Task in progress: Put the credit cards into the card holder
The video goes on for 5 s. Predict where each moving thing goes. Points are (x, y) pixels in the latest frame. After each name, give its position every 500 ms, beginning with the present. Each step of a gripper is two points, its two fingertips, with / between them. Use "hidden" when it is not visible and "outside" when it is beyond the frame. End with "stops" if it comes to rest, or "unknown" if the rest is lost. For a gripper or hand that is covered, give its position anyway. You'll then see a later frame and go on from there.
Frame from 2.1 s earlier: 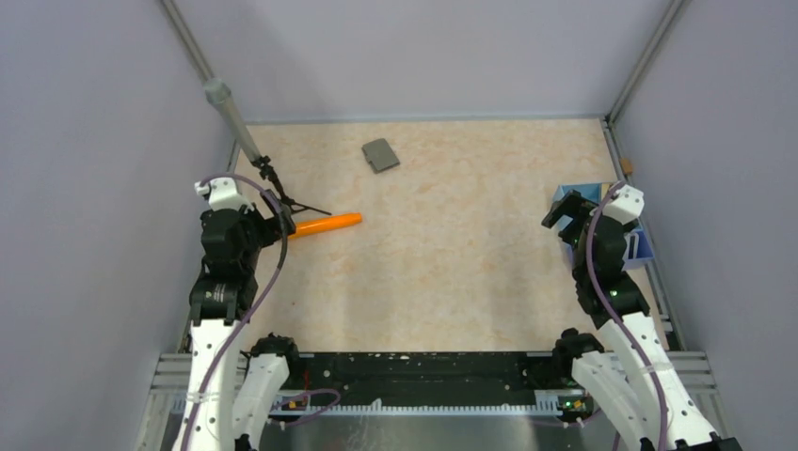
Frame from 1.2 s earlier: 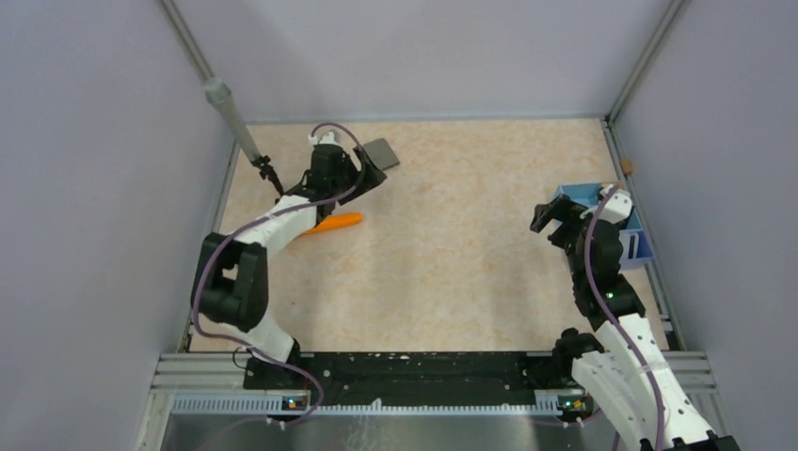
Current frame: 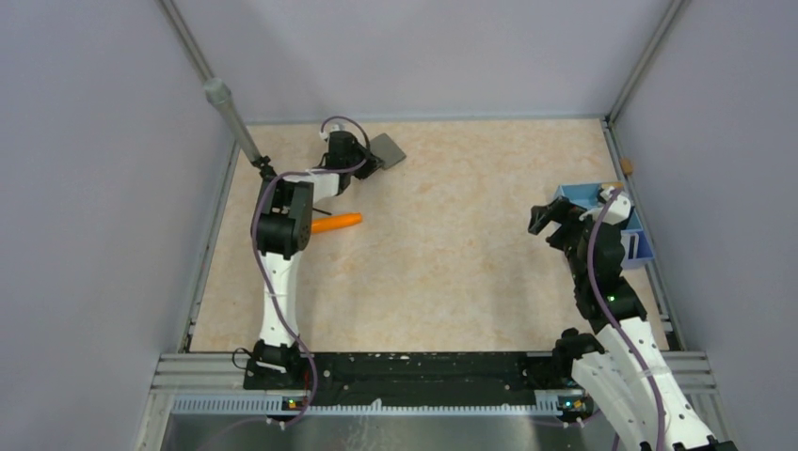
grey folding card holder: (387, 152) (388, 167) (393, 214) (393, 251) (393, 257) (394, 257) (403, 259) (413, 262) (413, 262) (413, 264) (419, 266)
robot's left gripper: (380, 163)/(381, 161) (382, 177)/(382, 177) (386, 201)/(386, 201) (378, 245)/(378, 245) (371, 258)/(385, 259) (368, 252)/(383, 254) (382, 257)/(394, 259) (399, 275)/(410, 278) (386, 251)/(400, 253) (391, 263)/(404, 266) (401, 269)/(408, 270)
robot's right gripper: (536, 207)/(570, 220) (535, 209)/(569, 222) (492, 228)/(521, 230) (462, 237)/(486, 242) (464, 246)/(487, 253) (464, 249)/(487, 255) (461, 254)/(485, 259) stops

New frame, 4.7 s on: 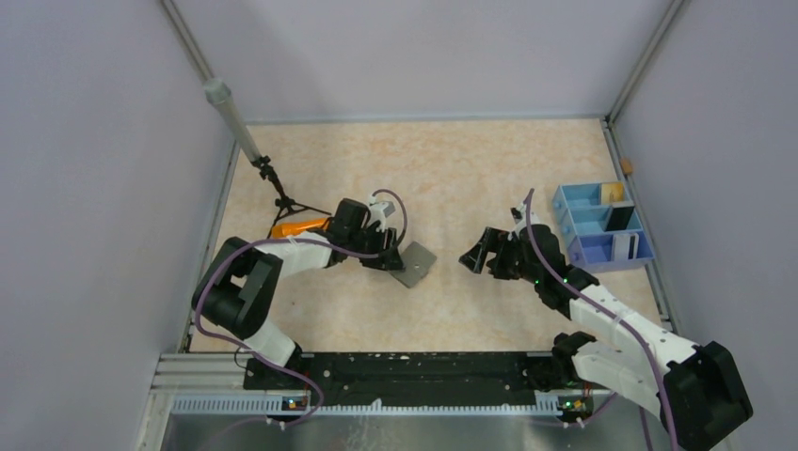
grey folding card holder: (413, 264) (422, 264) (423, 250) (411, 235) (410, 236) (416, 247) (418, 258) (417, 263) (416, 267) (414, 274) (412, 276)
robot's left gripper: (393, 266)/(405, 268) (408, 271)/(408, 271) (410, 253)/(410, 253) (393, 230)/(393, 230) (390, 245)/(390, 245) (398, 256)/(398, 256) (399, 252)/(411, 269) (412, 264)/(412, 264) (410, 267)/(410, 267) (412, 275)/(412, 275) (412, 276)/(412, 277)
robot's right gripper: (461, 258)/(486, 262) (461, 259)/(485, 263) (447, 259)/(468, 258) (424, 237)/(437, 231) (425, 245)/(432, 237) (425, 242)/(428, 236) (425, 245)/(425, 245) (423, 255)/(423, 250) (439, 255)/(444, 238) (426, 281)/(427, 268) (422, 288)/(422, 275)

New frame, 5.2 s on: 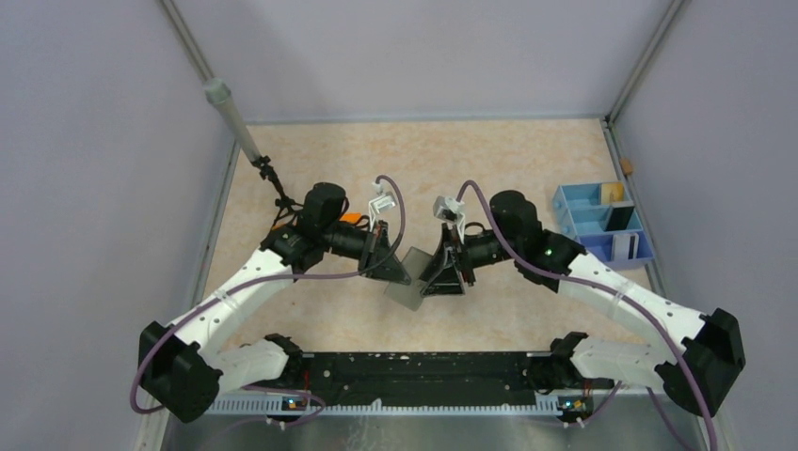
grey folding card holder: (410, 278) (407, 278) (399, 256) (397, 263) (401, 263) (401, 268) (405, 270) (407, 274) stops
robot's left gripper: (411, 279)/(411, 279) (405, 277)/(405, 277) (396, 256)/(396, 256) (393, 265)/(394, 265) (399, 265)/(399, 265) (400, 270)/(400, 270) (385, 276)/(410, 274) (395, 279)/(419, 278) (399, 280)/(413, 280) stops
robot's right gripper: (420, 292)/(419, 281) (416, 284)/(416, 284) (417, 295)/(419, 283) (424, 269)/(442, 266) (414, 273)/(428, 273) (420, 266)/(429, 266) (428, 270)/(429, 270) (429, 275)/(429, 275) (431, 277)/(431, 277) (438, 280)/(438, 280) (442, 281)/(442, 281)

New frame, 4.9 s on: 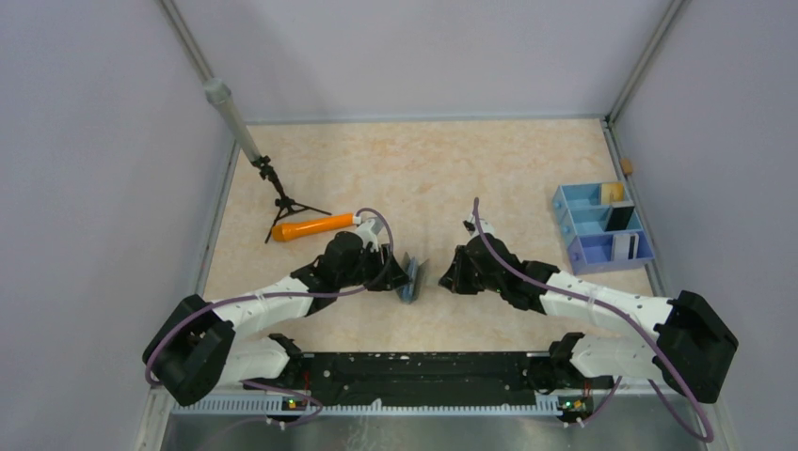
robot's left gripper: (402, 279)/(412, 279) (403, 280)/(410, 280) (398, 279)/(398, 279) (399, 280)/(399, 280) (399, 279)/(399, 279) (398, 280)/(398, 280) (397, 280)/(397, 280) (397, 280)/(397, 280) (395, 283)/(395, 283) (394, 286)/(394, 286) (386, 288)/(396, 287)
robot's right gripper: (441, 281)/(441, 281) (442, 282)/(442, 282) (451, 279)/(457, 279) (440, 260)/(449, 259) (420, 273)/(428, 272) (430, 281)/(441, 281) (432, 285)/(441, 285) (432, 288)/(440, 289) (420, 290)/(427, 290) (405, 283)/(412, 283) (401, 283)/(411, 282)

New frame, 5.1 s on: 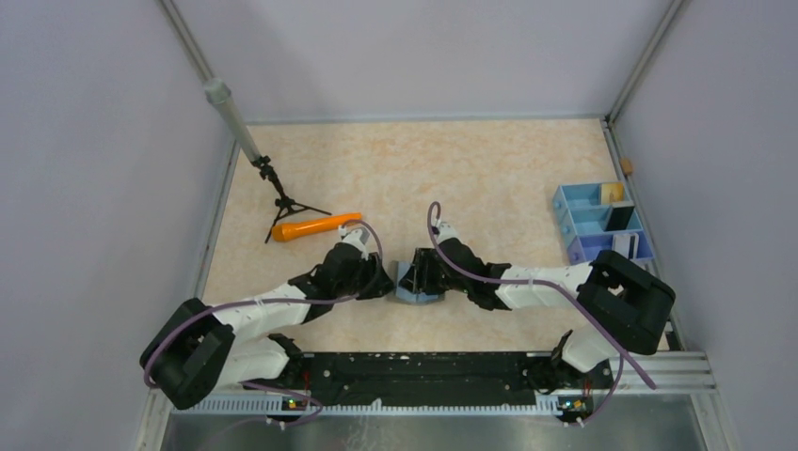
robot's left gripper: (383, 287)/(395, 286) (369, 280)/(387, 278) (380, 276)/(398, 275) (379, 281)/(397, 279) (384, 292)/(396, 289) (393, 293)/(401, 289) (396, 292)/(404, 288) (405, 291)/(405, 291) (398, 279)/(398, 279) (395, 283)/(395, 283) (388, 282)/(388, 282)
robot's right gripper: (400, 282)/(412, 282) (395, 275)/(411, 273) (399, 266)/(415, 265) (396, 276)/(410, 275) (396, 272)/(410, 273) (399, 272)/(412, 272) (399, 271)/(412, 272) (409, 269)/(427, 270) (509, 199)/(539, 210) (615, 207)/(641, 233) (627, 231)/(644, 257)

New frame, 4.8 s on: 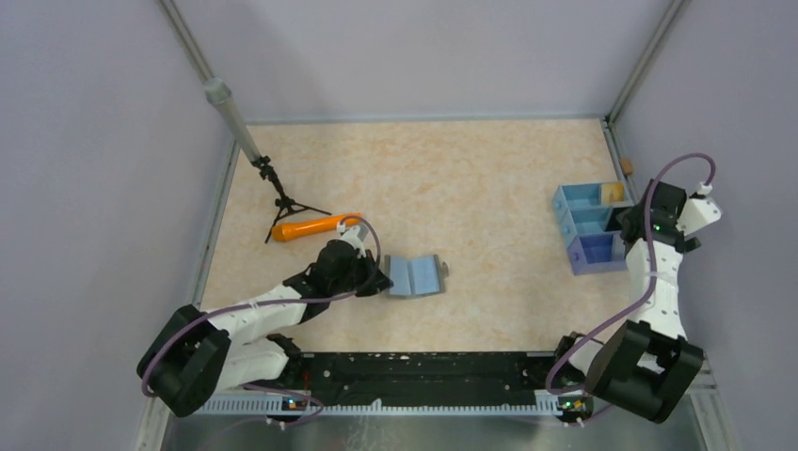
light grey credit card: (618, 247) (617, 247) (618, 247) (619, 246) (620, 245) (620, 245) (621, 243) (607, 243) (537, 251) (466, 258) (427, 266)
robot's right gripper: (636, 226)/(655, 254) (621, 227)/(635, 248) (618, 233)/(627, 247) (623, 230)/(629, 239) (626, 229)/(630, 235) (631, 228)/(633, 231) (646, 228)/(646, 228) (623, 208)/(623, 208) (529, 197)/(529, 197) (452, 251)/(452, 251) (433, 257)/(433, 257)

